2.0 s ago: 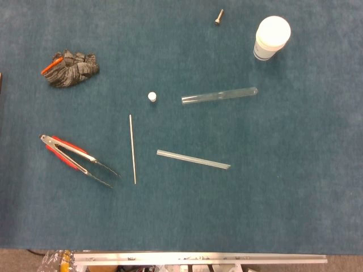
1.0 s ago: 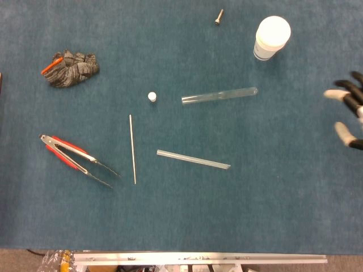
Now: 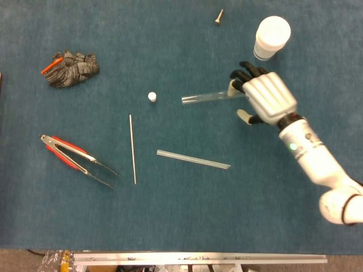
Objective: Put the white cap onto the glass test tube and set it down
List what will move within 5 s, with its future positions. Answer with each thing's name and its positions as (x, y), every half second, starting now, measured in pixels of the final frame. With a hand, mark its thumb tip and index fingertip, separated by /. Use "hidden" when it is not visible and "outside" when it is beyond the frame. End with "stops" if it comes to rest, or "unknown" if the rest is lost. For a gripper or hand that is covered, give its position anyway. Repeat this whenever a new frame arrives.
glass test tube: (220, 96) (220, 96) (220, 96) (220, 96) (219, 96) (218, 96) (218, 89) (225, 82) (234, 81) (239, 81) (243, 82)
left robot hand: outside outside outside outside outside outside outside (45, 129)/(54, 100) (86, 120)/(96, 101) (112, 111)/(120, 95) (126, 104)/(133, 89)
right robot hand: (238, 111)/(230, 95) (220, 104)/(212, 90) (213, 103)/(204, 91) (218, 100)/(212, 89) (216, 102)/(211, 93) (215, 100)/(211, 93) (214, 95)/(210, 87) (221, 88)/(217, 79) (231, 87)/(226, 78) (235, 88)/(231, 79) (239, 89)/(234, 80)

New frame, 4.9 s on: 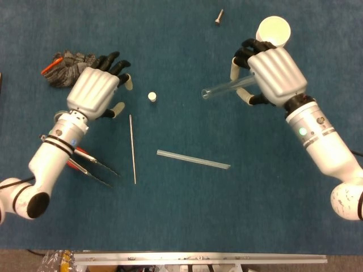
glass test tube: (242, 83) (248, 81) (254, 80) (259, 79) (261, 78) (263, 78) (264, 78) (261, 86) (235, 100) (214, 101) (199, 97)
small white cap: (152, 97) (152, 97) (152, 97) (152, 97) (152, 97) (153, 99) (153, 96) (132, 89) (104, 81) (97, 77) (100, 76)
left robot hand: (123, 104)/(130, 89) (139, 104)/(143, 89) (147, 104)/(152, 90) (150, 103)/(154, 90) (149, 102)/(153, 92) (151, 102)/(154, 94) (151, 100)/(155, 92) (130, 94)/(134, 84) (101, 86)/(106, 76) (94, 83)/(98, 72) (96, 81)/(101, 70)
right robot hand: (238, 89)/(233, 80) (244, 88)/(240, 78) (249, 87)/(245, 77) (254, 86)/(250, 76) (255, 85)/(252, 75) (257, 84)/(254, 75) (258, 84)/(254, 74) (252, 92)/(249, 82) (226, 105)/(223, 94) (205, 105)/(202, 95) (191, 101)/(188, 91)

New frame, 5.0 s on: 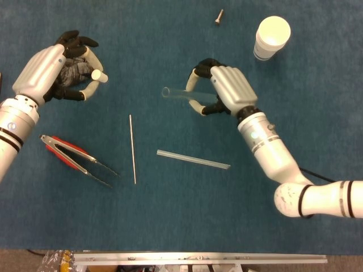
glass test tube: (199, 97) (188, 93) (178, 92) (174, 91) (171, 91) (169, 91) (168, 90) (168, 89) (169, 90) (176, 90) (186, 99)
small white cap: (100, 76) (108, 75) (117, 75) (123, 76) (130, 78) (134, 78) (137, 78) (139, 79) (136, 78) (138, 92) (149, 107)
left robot hand: (96, 81)/(101, 70) (105, 80)/(109, 69) (114, 80)/(118, 69) (120, 81)/(124, 70) (127, 83)/(131, 72) (131, 83)/(135, 73) (134, 84)/(138, 73) (137, 84)/(141, 73) (133, 84)/(138, 59) (122, 84)/(128, 55) (102, 86)/(109, 54)
right robot hand: (191, 101)/(188, 91) (180, 97)/(178, 86) (170, 96)/(169, 86) (166, 95)/(165, 84) (163, 94)/(162, 84) (161, 94)/(161, 84) (160, 93)/(160, 83) (159, 92)/(159, 81) (161, 93)/(161, 83) (175, 95)/(172, 86) (186, 104)/(183, 95)

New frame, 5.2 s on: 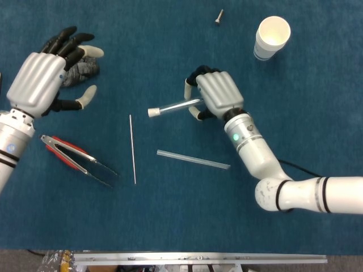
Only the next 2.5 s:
glass test tube: (191, 103) (188, 115) (188, 115) (191, 112) stops
small white cap: (154, 112) (152, 124) (153, 127) (153, 124) stops
left robot hand: (95, 87)/(102, 54) (89, 89)/(95, 57) (89, 90)/(94, 58) (76, 88)/(81, 56) (49, 83)/(53, 50) outside
right robot hand: (190, 108)/(187, 99) (186, 120)/(182, 111) (188, 120)/(181, 108) (205, 106)/(193, 86) (277, 94)/(268, 70) (330, 97)/(323, 71)

